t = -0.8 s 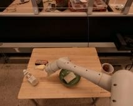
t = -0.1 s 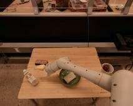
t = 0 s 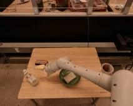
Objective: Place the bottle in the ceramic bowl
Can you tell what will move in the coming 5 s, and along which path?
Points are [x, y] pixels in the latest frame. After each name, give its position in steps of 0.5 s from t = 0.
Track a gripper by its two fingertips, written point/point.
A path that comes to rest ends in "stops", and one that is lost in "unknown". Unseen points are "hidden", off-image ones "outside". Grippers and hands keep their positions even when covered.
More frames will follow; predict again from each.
clear plastic bottle with white label: [31, 78] [31, 78] [31, 78] [31, 78] [31, 78] [31, 78] [31, 78] [31, 78] [31, 77] [39, 74] [52, 69]
robot's right gripper: [45, 76]/[35, 69] [45, 76]/[35, 69] [45, 75]/[35, 69] [43, 73]/[31, 71] [41, 69]/[28, 73] [39, 69]/[26, 76] [38, 75]/[24, 82] [39, 75]/[27, 82] [36, 79]/[31, 81] [34, 73]/[31, 74] [49, 67]/[46, 67]

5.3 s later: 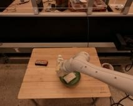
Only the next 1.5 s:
clear plastic bottle with white label: [61, 66] [67, 75] [69, 78] [68, 80]
robot's right gripper: [60, 71]/[57, 70] [69, 81]/[61, 78] [75, 84]/[62, 79] [74, 78]/[61, 73]

